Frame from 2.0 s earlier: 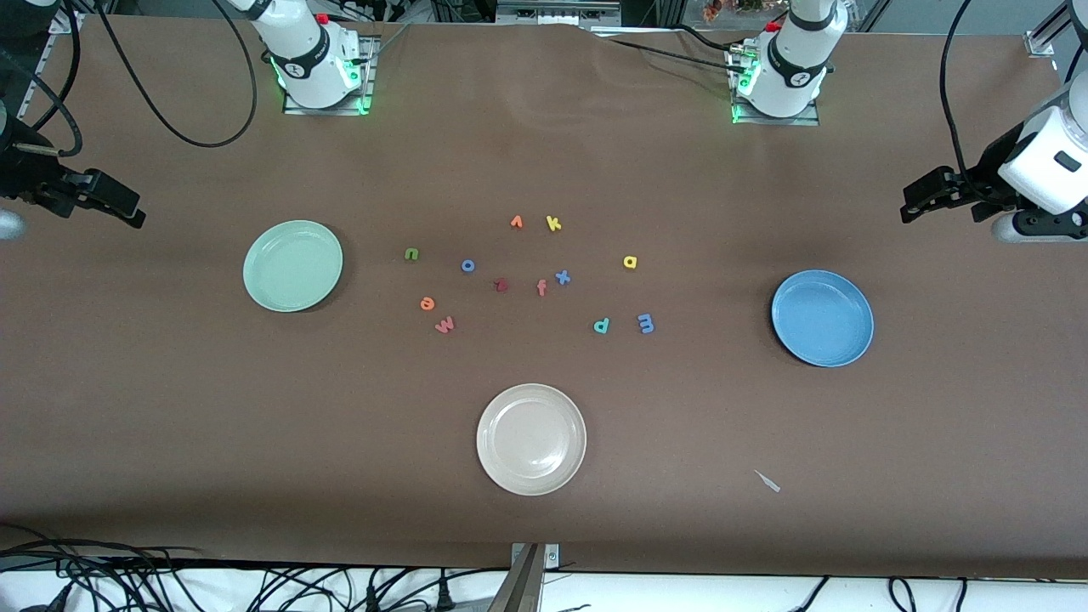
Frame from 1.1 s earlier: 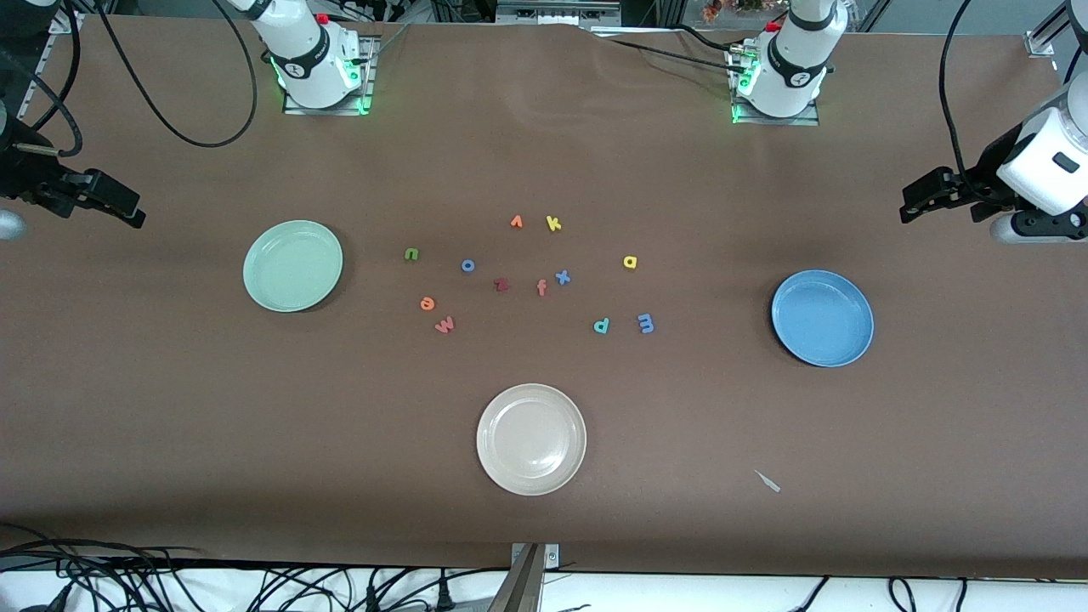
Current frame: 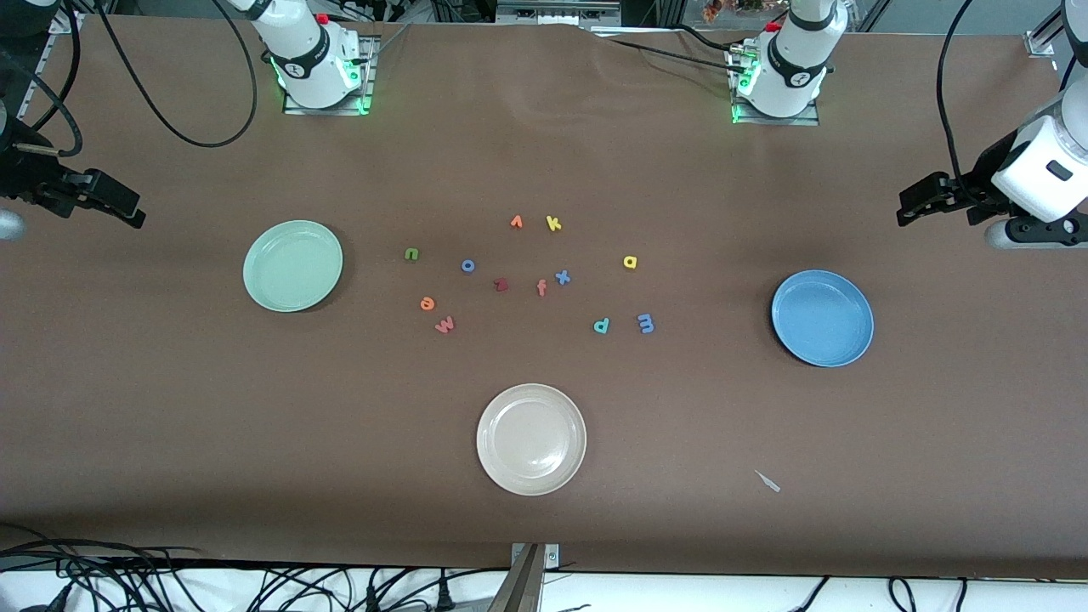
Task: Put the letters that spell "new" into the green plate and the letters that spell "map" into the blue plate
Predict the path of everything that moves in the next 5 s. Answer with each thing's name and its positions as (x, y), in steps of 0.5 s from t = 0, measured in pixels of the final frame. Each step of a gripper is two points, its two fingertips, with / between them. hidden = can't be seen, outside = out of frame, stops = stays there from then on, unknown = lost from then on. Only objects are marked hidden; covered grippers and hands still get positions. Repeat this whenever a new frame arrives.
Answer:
robot's left gripper: (900, 219)/(964, 218) (897, 222)/(961, 222) (893, 226)/(957, 226) (866, 227)/(929, 230) (763, 221)/(822, 232) (696, 226)/(749, 240) (638, 232)/(685, 244) (609, 253)/(652, 262) (609, 257)/(650, 267) (610, 256)/(647, 266) (615, 257)/(641, 265)
robot's right gripper: (75, 213)/(140, 222) (75, 213)/(140, 222) (75, 213)/(140, 222) (77, 212)/(142, 221) (80, 212)/(145, 221) (105, 222)/(167, 232) (224, 286)/(270, 308) (343, 269)/(374, 302) (385, 250)/(413, 282) (400, 240)/(420, 264) (403, 241)/(422, 262)

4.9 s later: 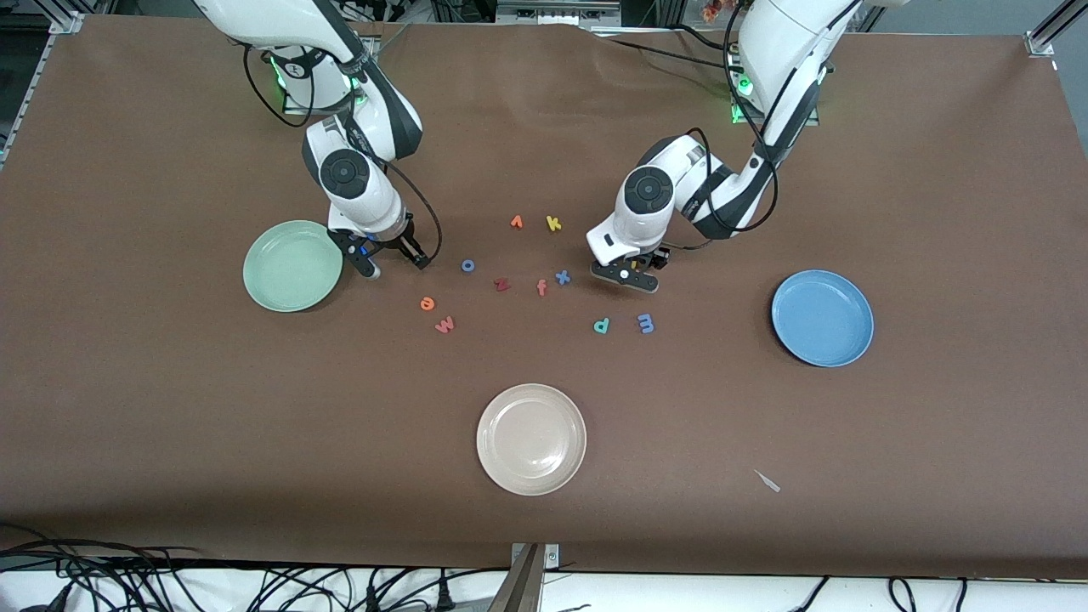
robot's left gripper: (614, 257)/(643, 265) (616, 258)/(639, 265) (619, 260)/(636, 265) (620, 260)/(633, 265) (623, 263)/(635, 267) (652, 274)/(665, 278) (708, 278)/(720, 284) (784, 290)/(795, 298) (804, 293)/(825, 310) (752, 296)/(793, 314) (687, 298)/(732, 303)
robot's right gripper: (403, 241)/(422, 262) (407, 246)/(421, 262) (411, 250)/(419, 260) (369, 259)/(379, 268) (296, 258)/(308, 267) (294, 253)/(319, 271) (335, 270)/(372, 294) (406, 283)/(431, 305) (420, 297)/(436, 312) (424, 301)/(434, 310) (388, 305)/(398, 314)

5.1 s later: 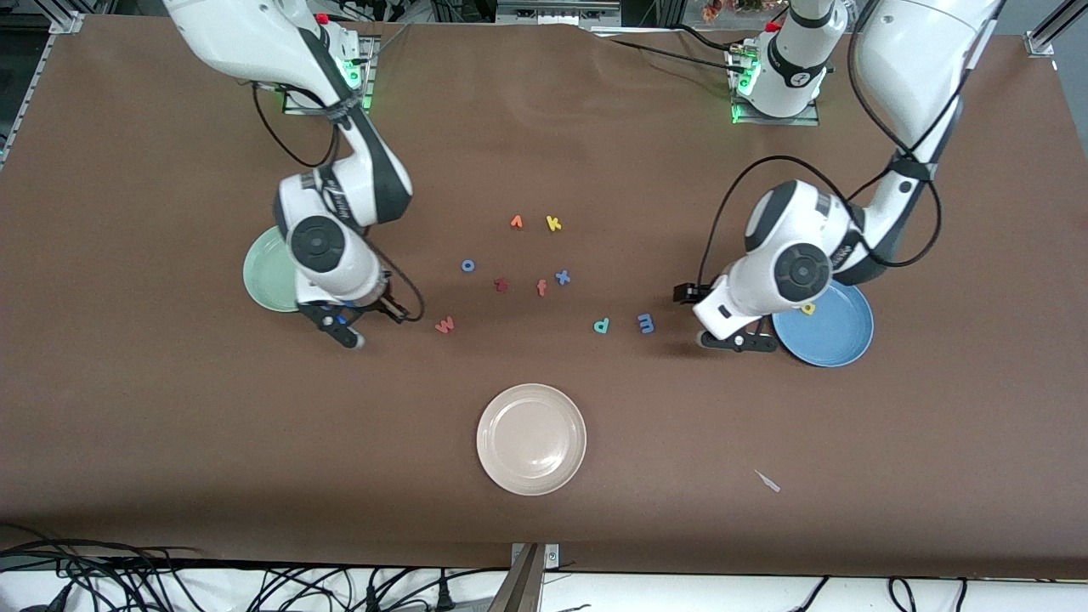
robot's left gripper: (680, 299)/(725, 302) (625, 308)/(667, 302) (627, 324)/(667, 315) (625, 323)/(662, 315) (632, 324)/(658, 319) (638, 324)/(650, 322) (666, 322)/(679, 320) (740, 312)/(754, 315) (804, 305)/(818, 309) (826, 296)/(839, 299) (807, 294)/(837, 303)
robot's right gripper: (377, 302)/(388, 310) (289, 278)/(301, 283) (265, 258)/(283, 263) (271, 271)/(314, 285) (366, 298)/(401, 325) (435, 313)/(457, 337) (443, 317)/(460, 335) (445, 327)/(453, 336) (370, 313)/(380, 322) (299, 255)/(311, 261) (287, 238)/(301, 246)

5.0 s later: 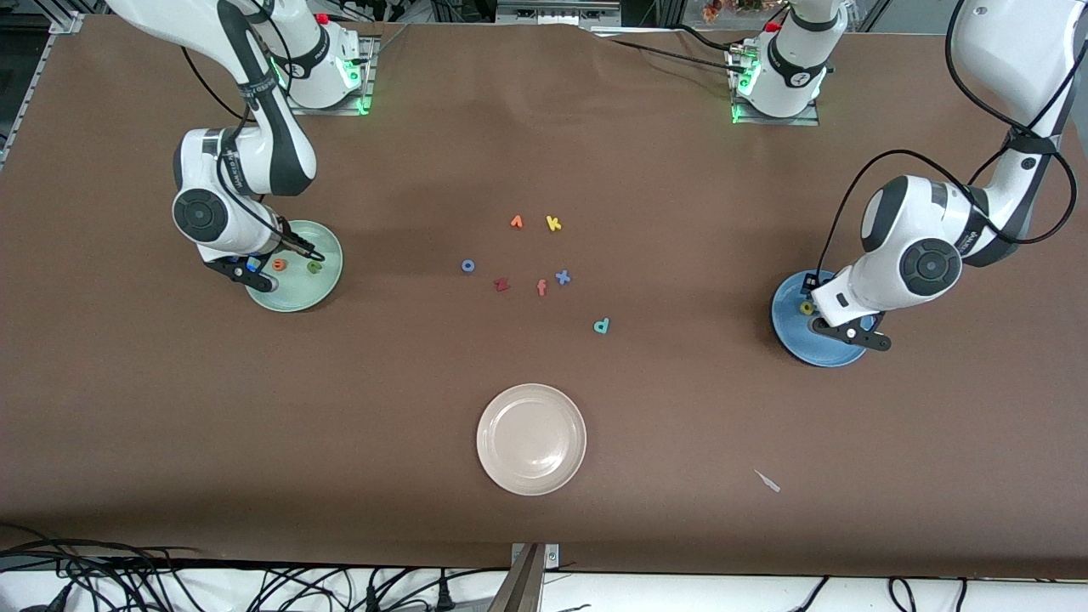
robot's left gripper: (809, 294)/(837, 302) (725, 292)/(771, 299) (632, 301)/(677, 305) (593, 306)/(637, 312) (586, 314)/(629, 321) (582, 318)/(622, 324) (587, 321)/(616, 326) (591, 323)/(611, 326) (596, 325)/(609, 327) (629, 334)/(642, 336) (730, 324)/(744, 329)
robot's right gripper: (288, 238)/(302, 245) (260, 246)/(302, 265) (221, 258)/(276, 274) (118, 244)/(180, 257) (103, 220)/(168, 229) (102, 216)/(167, 226) stops

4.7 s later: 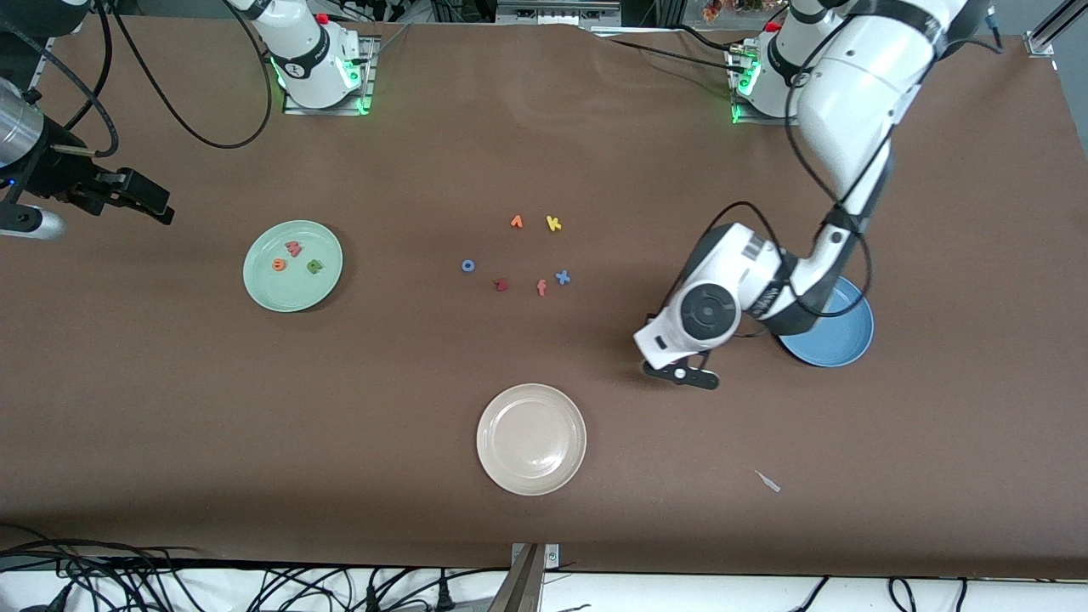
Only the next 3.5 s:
robot's left gripper: (675, 330)/(689, 333) (777, 316)/(790, 323) (811, 305)/(824, 312) (810, 301)/(833, 313) (843, 290)/(890, 310) (878, 279)/(934, 293) (905, 254)/(968, 258) (947, 208)/(1018, 206)

